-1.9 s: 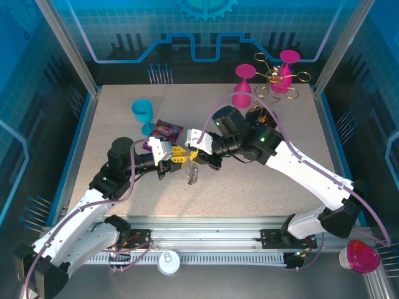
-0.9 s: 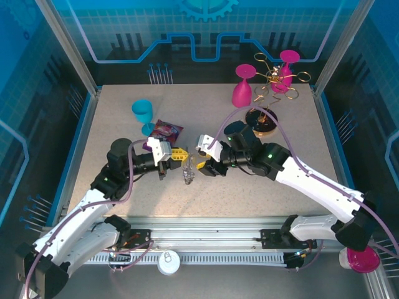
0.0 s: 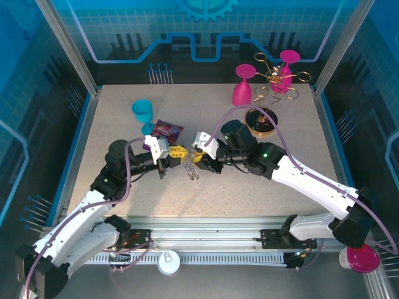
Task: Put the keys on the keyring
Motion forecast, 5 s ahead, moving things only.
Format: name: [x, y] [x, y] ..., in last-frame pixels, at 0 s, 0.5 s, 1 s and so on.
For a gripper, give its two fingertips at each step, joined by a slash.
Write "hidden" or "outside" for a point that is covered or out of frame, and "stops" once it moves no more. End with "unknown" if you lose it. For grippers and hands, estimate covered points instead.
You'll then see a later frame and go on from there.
robot's right gripper: [194, 161]/[195, 156] [195, 162]/[196, 158] [197, 161]/[199, 150] [191, 157]/[192, 155] [192, 156]/[192, 156] [191, 160]/[191, 160] [200, 161]/[202, 151] [195, 159]/[196, 155] [196, 156]/[196, 155] [193, 157]/[193, 157] [194, 161]/[197, 149]

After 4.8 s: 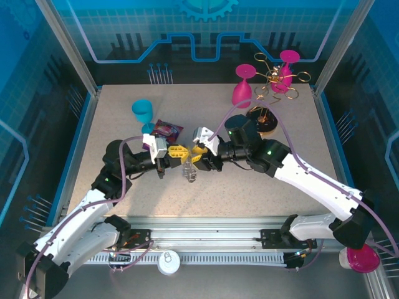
large metal keyring plate: [190, 166] [187, 166] [188, 167] [189, 167] [186, 167] [182, 172] [178, 177] [182, 180] [186, 182] [190, 183] [190, 183]
key with blue tag: [192, 173] [189, 170] [196, 169] [202, 169] hidden hidden [183, 179] [173, 180] [162, 181] stops
key with yellow tag: [185, 158] [185, 157] [185, 157] [185, 157] [185, 159] hidden hidden hidden hidden hidden [215, 175]
robot's left gripper: [189, 152]/[189, 152] [189, 151]/[189, 151] [189, 151]/[190, 151] [189, 150]/[189, 150] [188, 153]/[188, 154] [184, 146]/[189, 161] [139, 126]/[159, 135] [115, 129]/[139, 128] [117, 134]/[142, 132] [119, 138]/[145, 136] [118, 142]/[143, 140]
robot's right gripper: [191, 161]/[193, 153] [196, 162]/[199, 151] [189, 159]/[191, 152] [192, 156]/[192, 156] [196, 154]/[197, 153] [197, 156]/[197, 156] [177, 167]/[177, 166] [167, 177]/[167, 176] [198, 179]/[198, 178] [223, 179]/[222, 172] [246, 154]/[254, 148]

